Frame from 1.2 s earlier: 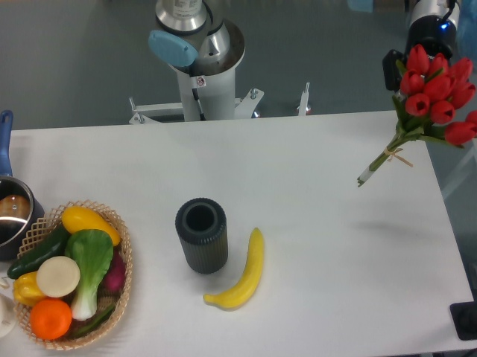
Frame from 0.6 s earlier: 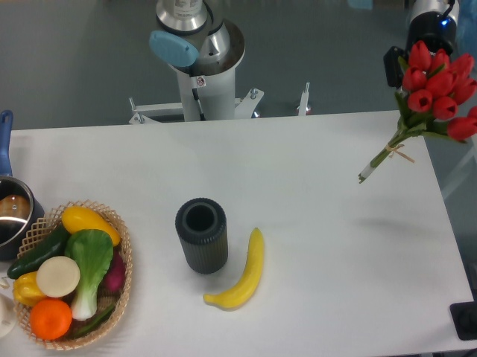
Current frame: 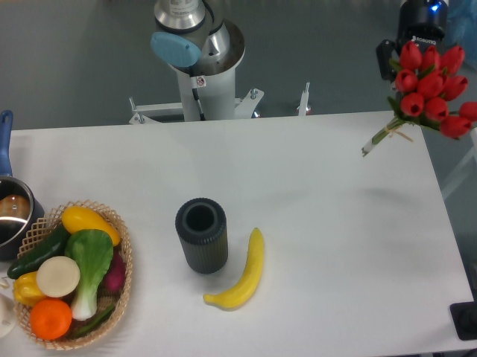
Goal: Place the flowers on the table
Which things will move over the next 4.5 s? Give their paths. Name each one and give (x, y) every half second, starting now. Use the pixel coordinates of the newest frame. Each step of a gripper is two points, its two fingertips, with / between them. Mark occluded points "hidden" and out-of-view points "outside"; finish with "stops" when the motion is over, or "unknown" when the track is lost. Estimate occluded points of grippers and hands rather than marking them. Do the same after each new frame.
red tulip bouquet: (423, 100) (402, 125) (376, 180) (358, 226) (349, 246) (342, 254) (332, 256) (320, 256) stops
gripper: (424, 110)/(398, 106) (401, 124)/(376, 124) (381, 174)/(357, 172) (366, 221)/(343, 216) (362, 233)/(340, 228) (350, 251)/(330, 245) (357, 252)/(325, 243) (366, 247)/(325, 236) (419, 201)/(371, 197) (461, 150)/(408, 144)

